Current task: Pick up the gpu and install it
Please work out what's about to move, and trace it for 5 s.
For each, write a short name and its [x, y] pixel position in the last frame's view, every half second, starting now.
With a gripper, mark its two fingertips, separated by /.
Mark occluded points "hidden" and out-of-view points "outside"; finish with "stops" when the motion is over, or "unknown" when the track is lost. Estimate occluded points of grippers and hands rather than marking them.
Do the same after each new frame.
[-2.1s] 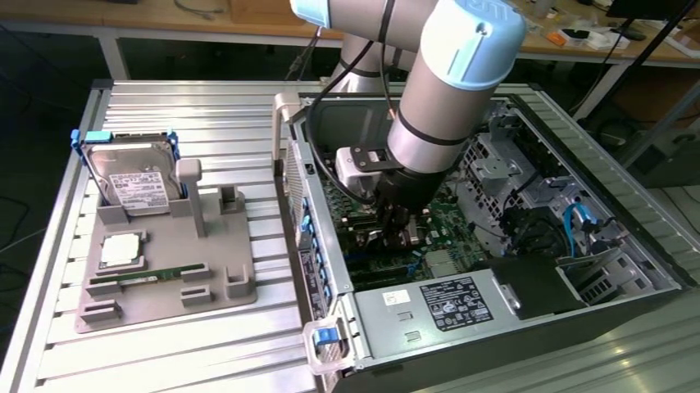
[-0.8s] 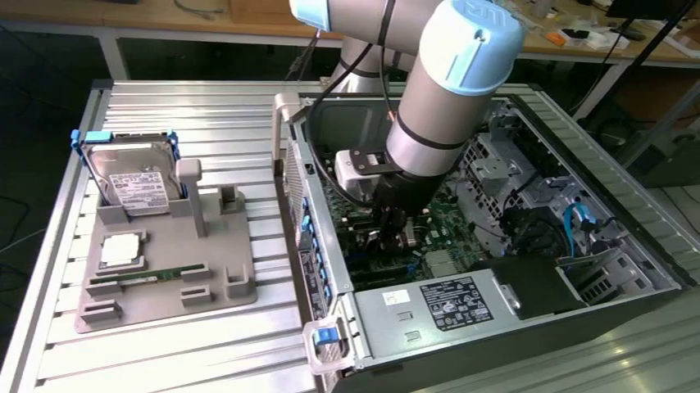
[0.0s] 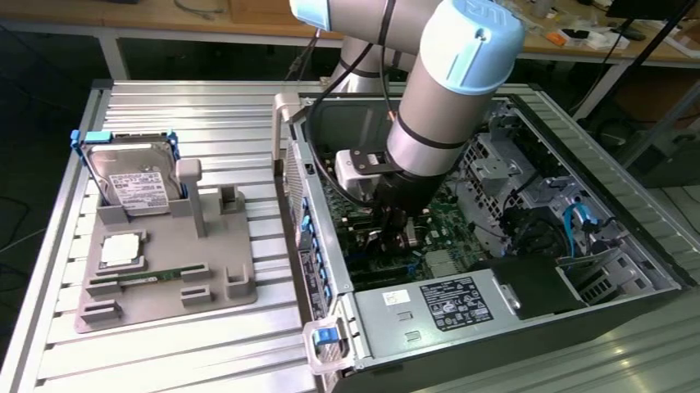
robot gripper: [390, 249]/[388, 236] [391, 245]/[389, 232] [392, 242]/[390, 228] [393, 238]/[390, 224] [394, 235]/[391, 220] stops

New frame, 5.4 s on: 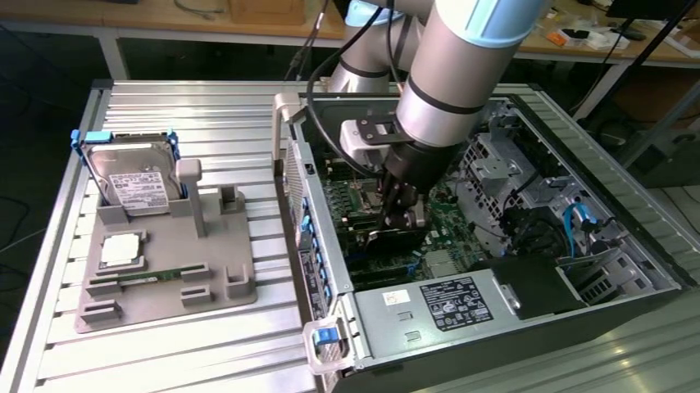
robot gripper: [394, 229]/[390, 215] [390, 225]/[387, 211] [383, 222]/[380, 207] [379, 216]/[376, 202] [372, 215]/[369, 201] [364, 216]/[361, 202] [356, 217]/[353, 203] [348, 218]/[345, 204] [342, 219]/[340, 205] [348, 218]/[346, 204] [354, 216]/[352, 202]

